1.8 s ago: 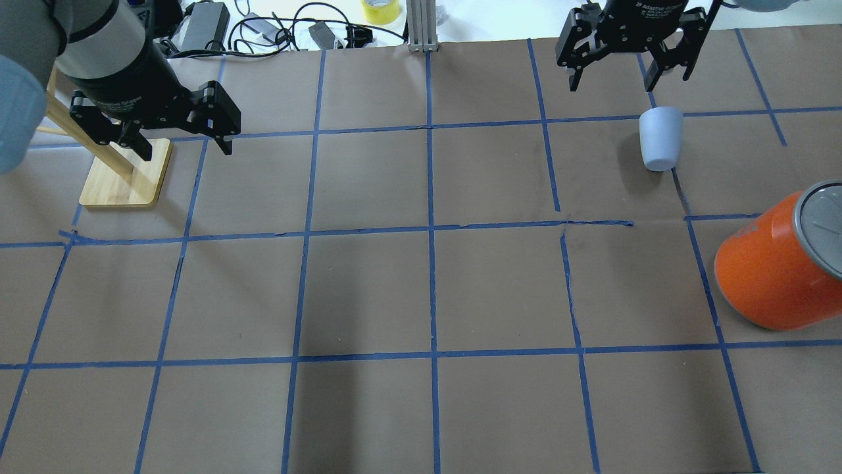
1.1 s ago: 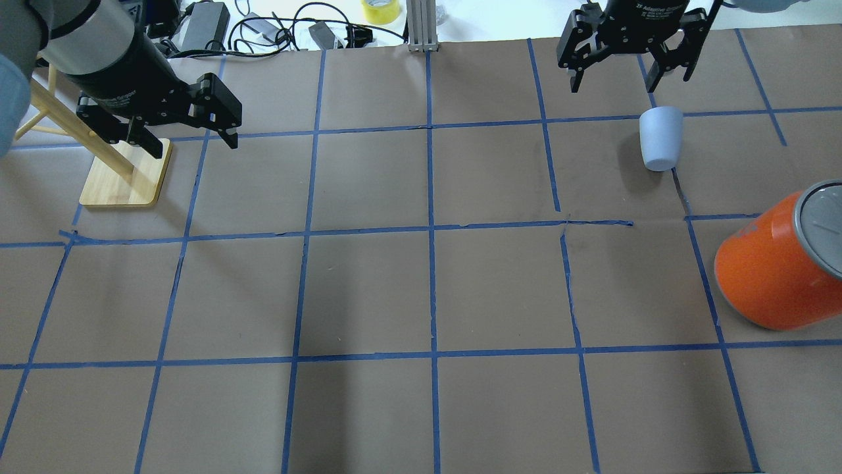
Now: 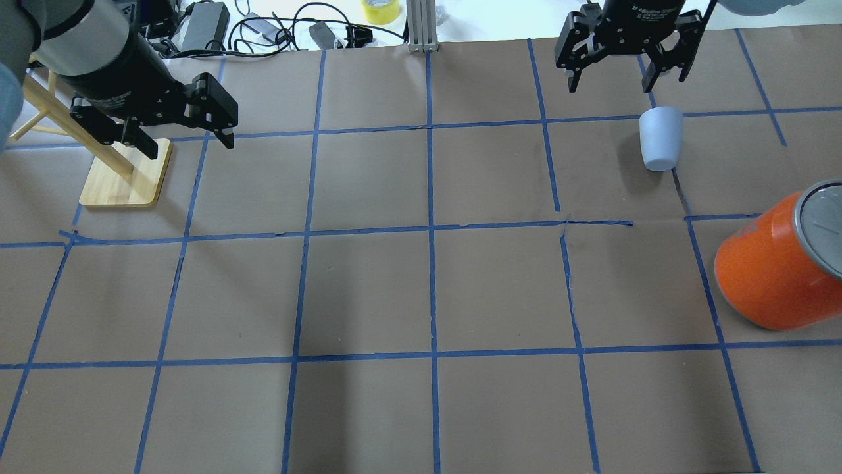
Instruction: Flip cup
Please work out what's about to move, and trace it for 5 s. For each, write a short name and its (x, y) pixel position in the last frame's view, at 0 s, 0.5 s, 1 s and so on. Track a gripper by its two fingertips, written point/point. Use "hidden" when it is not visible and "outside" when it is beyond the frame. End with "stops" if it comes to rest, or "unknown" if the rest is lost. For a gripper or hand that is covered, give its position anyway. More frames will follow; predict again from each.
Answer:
pale blue cup: (660, 138) (660, 138) (660, 138) (660, 138) (660, 138) (661, 138) (663, 138) (659, 127) (610, 105) (485, 115) (409, 149)
robot's right gripper: (574, 88)/(642, 89) (596, 97)/(660, 100) (621, 94)/(677, 97) (636, 107)/(686, 110) (641, 125)/(689, 130) (637, 140)/(684, 145) (639, 153)/(685, 157) (646, 141)/(683, 144) (590, 113)/(628, 105) (475, 139)/(498, 111) (408, 174)/(412, 139)

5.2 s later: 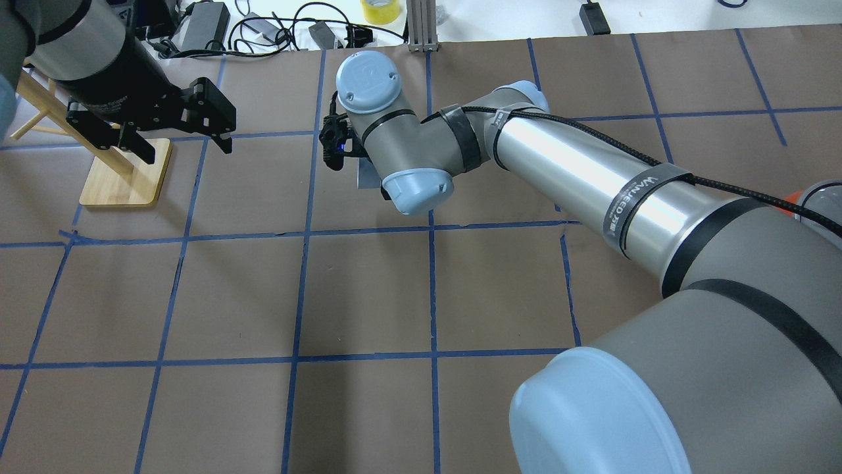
pale blue cup: (385, 167) (381, 195) (383, 204) (383, 205) (381, 204) (377, 202) (376, 202) (377, 205) (378, 207) (378, 206) (379, 200)
robot's left gripper: (156, 158)/(226, 147) (156, 158)/(226, 147) (156, 158)/(226, 147) (156, 158)/(226, 147) (156, 158)/(226, 147) (156, 158)/(226, 147) (159, 159)/(228, 148) (211, 166)/(268, 153) (271, 193)/(314, 181) (340, 197)/(371, 176) (371, 185)/(388, 169)
robot's right gripper: (395, 190)/(394, 155) (390, 216)/(386, 183) (392, 224)/(387, 191) (391, 224)/(387, 191) (388, 221)/(384, 183) (385, 213)/(383, 170) (392, 175)/(406, 129) (489, 125)/(529, 93) (530, 113)/(590, 105) (540, 119)/(605, 117) (560, 112)/(628, 110)

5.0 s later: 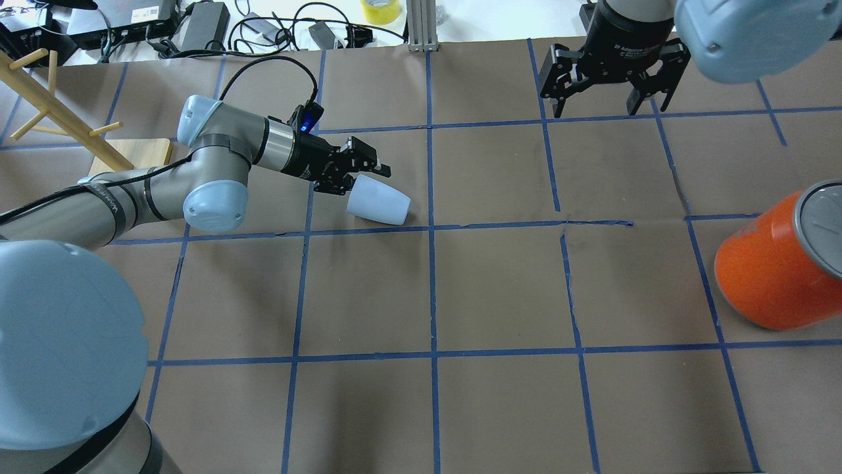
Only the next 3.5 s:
pale blue cup: (379, 200) (382, 193) (346, 149) (287, 146) (237, 145) (237, 155) stops
robot's left gripper: (369, 187)/(388, 168) (382, 170)/(384, 169) (343, 119)/(346, 117) (266, 107)/(269, 107) (249, 128)/(252, 128) (246, 129)/(254, 130) (218, 126)/(265, 133) (176, 128)/(235, 134)
robot's right gripper: (558, 112)/(626, 110) (579, 117)/(650, 116) stops

